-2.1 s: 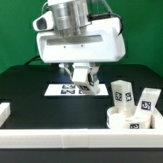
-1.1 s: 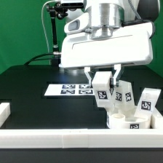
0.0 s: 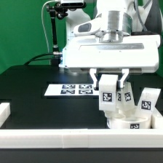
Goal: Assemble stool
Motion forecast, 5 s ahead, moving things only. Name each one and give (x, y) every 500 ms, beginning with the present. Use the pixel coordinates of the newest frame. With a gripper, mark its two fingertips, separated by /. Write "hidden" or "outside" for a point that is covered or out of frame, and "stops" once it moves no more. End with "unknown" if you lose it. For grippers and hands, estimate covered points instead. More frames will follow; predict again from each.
white stool leg: (109, 94) (114, 87) (116, 89) (118, 91) (119, 94) (119, 95) (119, 97) stops
gripper: (101, 88)/(116, 88) (107, 81)/(124, 81) (108, 83)/(124, 83) (108, 88)/(124, 88) (112, 88)/(128, 88) (110, 90)/(126, 90) (112, 93)/(128, 93) (113, 92)/(128, 93) (109, 94)/(133, 94) (99, 80)/(129, 79) (84, 74)/(114, 72)

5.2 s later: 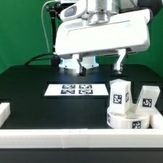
white stool leg: (120, 98) (120, 98) (120, 98) (120, 98) (120, 98) (119, 98) (120, 98) (121, 99) (123, 99) (126, 100) (129, 101)
white stool leg: (121, 95) (121, 95) (121, 95) (121, 95) (121, 95) (121, 95) (121, 95) (121, 95) (120, 95) (118, 96) (117, 96)
gripper: (84, 75)/(114, 73) (88, 81)/(116, 78) (87, 80)/(115, 80) (95, 87)/(122, 90) (99, 88)/(127, 90) (106, 89)/(129, 91) (110, 90)/(124, 91) (110, 89)/(123, 91) (112, 89)/(122, 92) (115, 89)/(121, 92) (124, 89)/(122, 93)

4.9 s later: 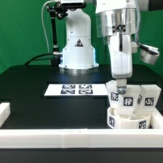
white stool leg: (128, 101) (131, 102) (134, 103) (136, 103) stops
white stool leg: (117, 96) (115, 96) (113, 98) stops
white stool leg: (147, 100) (146, 99) (144, 97) stops
gripper: (122, 89)/(122, 92) (128, 90)/(123, 93) (132, 90)/(124, 94) (136, 90)/(125, 95) (137, 83)/(126, 88) (133, 85)/(133, 89) (133, 85)/(150, 87) (128, 85)/(155, 85) (123, 87)/(154, 85) (121, 89)/(151, 86) (117, 93)/(143, 89)

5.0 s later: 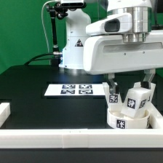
white stool leg: (136, 103) (135, 103) (134, 104) (132, 104) (134, 105) (137, 104) (139, 103) (138, 103) (137, 103) stops
white stool leg: (113, 98) (113, 98) (112, 99) (113, 99) (113, 101) (114, 102) stops
white stool leg: (143, 97) (143, 97) (142, 97) (144, 98) (141, 97) (136, 96) (134, 96) (133, 95) stops
gripper: (117, 93)/(143, 89) (123, 95)/(140, 93) (123, 95)/(137, 93) (122, 95)/(138, 94) (128, 94)/(143, 95) (137, 93)/(149, 95) (143, 93)/(150, 95) (146, 93)/(146, 96) (148, 92)/(145, 96) (143, 83)/(145, 86) (137, 86)/(156, 88)

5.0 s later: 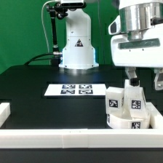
white stool leg: (115, 102) (115, 102) (115, 102) (115, 102) (115, 102) (115, 102) (115, 102) (113, 103) (113, 103) (112, 102) (111, 102)
gripper: (137, 86)/(156, 88) (129, 85)/(158, 85) (126, 85)/(158, 83) (123, 86)/(152, 83) (121, 86)/(144, 83) (129, 89)/(138, 84) (136, 95)/(140, 89) (134, 97)/(138, 94) (133, 97)/(137, 94) (131, 97)/(140, 95) (129, 96)/(143, 96)

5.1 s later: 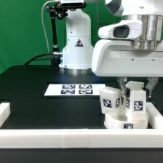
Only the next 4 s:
white stool leg: (136, 105) (137, 105) (139, 105) (141, 105) (144, 104) (148, 104) (149, 104) (146, 102) (140, 101)
white stool leg: (111, 102) (112, 102) (113, 102) (113, 102) (115, 103) (118, 103) (121, 101) (119, 99) (115, 101)
white stool leg: (133, 97) (133, 96) (133, 96) (132, 96) (131, 95) (129, 94) (128, 92) (127, 91) (124, 93)
round white stool seat: (126, 120) (127, 119) (127, 119) (127, 119) (128, 119) (129, 118) (128, 116) (126, 114) (125, 116)
gripper: (129, 96)/(144, 96) (131, 96)/(147, 97) (134, 95)/(149, 97) (136, 95)/(149, 98) (140, 94)/(149, 98) (148, 94)/(152, 97) (152, 94)/(151, 98) (155, 94)/(154, 98) outside

